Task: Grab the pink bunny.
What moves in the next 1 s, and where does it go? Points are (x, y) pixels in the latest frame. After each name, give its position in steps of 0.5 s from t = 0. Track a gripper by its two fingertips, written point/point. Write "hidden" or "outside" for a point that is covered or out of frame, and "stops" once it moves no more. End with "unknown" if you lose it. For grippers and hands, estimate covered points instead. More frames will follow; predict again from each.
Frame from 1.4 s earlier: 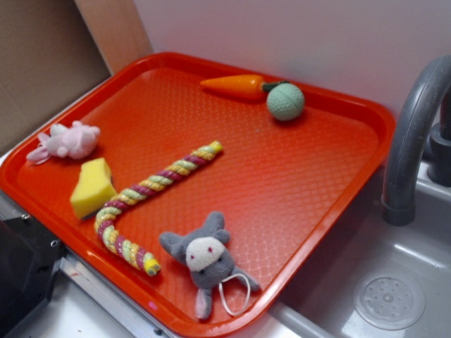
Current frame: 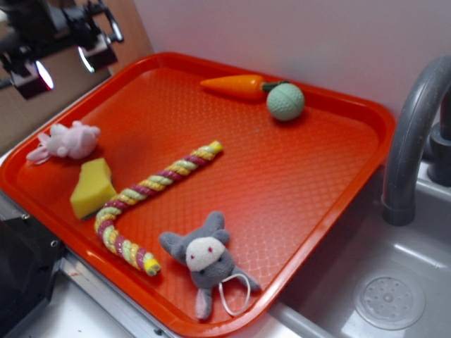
black robot gripper: (42, 93)/(101, 68) (55, 137)/(104, 111) (65, 161)/(106, 139)

